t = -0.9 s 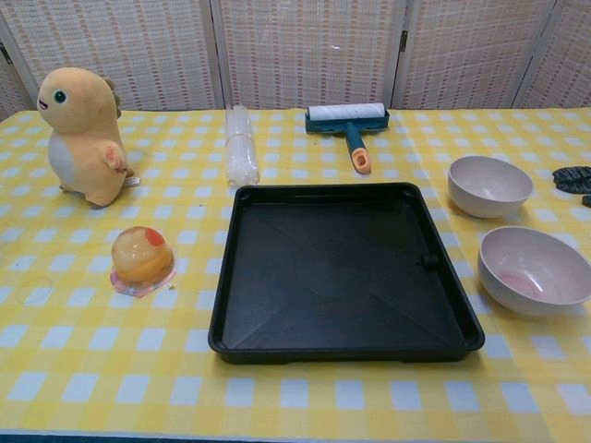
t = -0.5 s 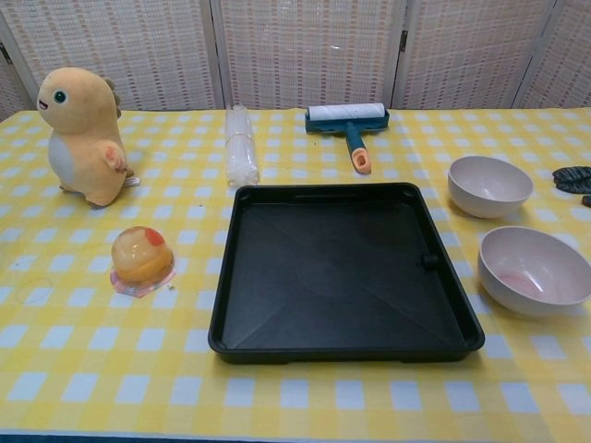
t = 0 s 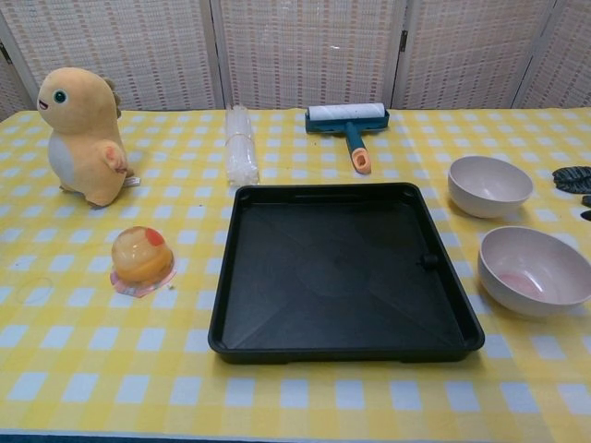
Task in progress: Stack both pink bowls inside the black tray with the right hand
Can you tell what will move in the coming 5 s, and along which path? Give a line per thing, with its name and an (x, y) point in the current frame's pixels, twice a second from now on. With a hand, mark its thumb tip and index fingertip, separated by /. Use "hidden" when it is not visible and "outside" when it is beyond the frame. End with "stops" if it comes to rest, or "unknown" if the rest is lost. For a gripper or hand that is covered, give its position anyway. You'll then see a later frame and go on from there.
pink bowl: (536, 269) (536, 269) (525, 235) (471, 216) (358, 236) (316, 243) (332, 236) (335, 233) (330, 233) stops
pink bowl: (490, 186) (490, 186) (490, 186) (490, 186) (490, 186) (490, 186) (490, 186) (490, 186) (490, 186) (476, 181) (397, 166)
right robot hand: outside (589, 312)/(575, 290) (564, 283)/(565, 267) (501, 263)/(509, 250) (387, 277)/(389, 261) (382, 265)/(360, 197) (485, 221)/(450, 150) (541, 212)/(509, 163) (528, 217)/(512, 195) (496, 204)/(491, 186) (422, 193)/(418, 172)

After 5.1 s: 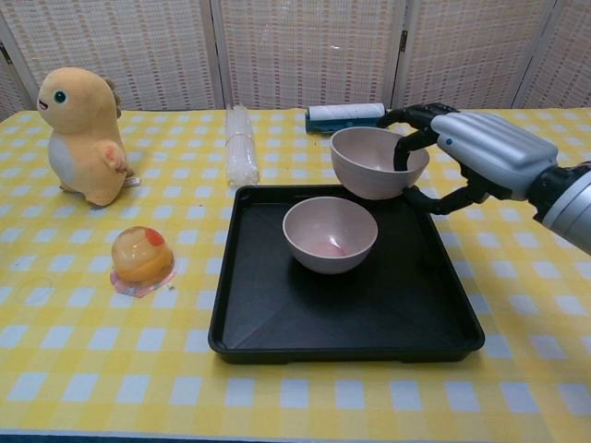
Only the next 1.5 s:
pink bowl: (379, 162) (323, 199) (323, 217) (331, 228)
right robot hand: (404, 191)/(401, 170) (351, 223)/(344, 203) (364, 226)/(344, 206) (408, 228)/(368, 197)

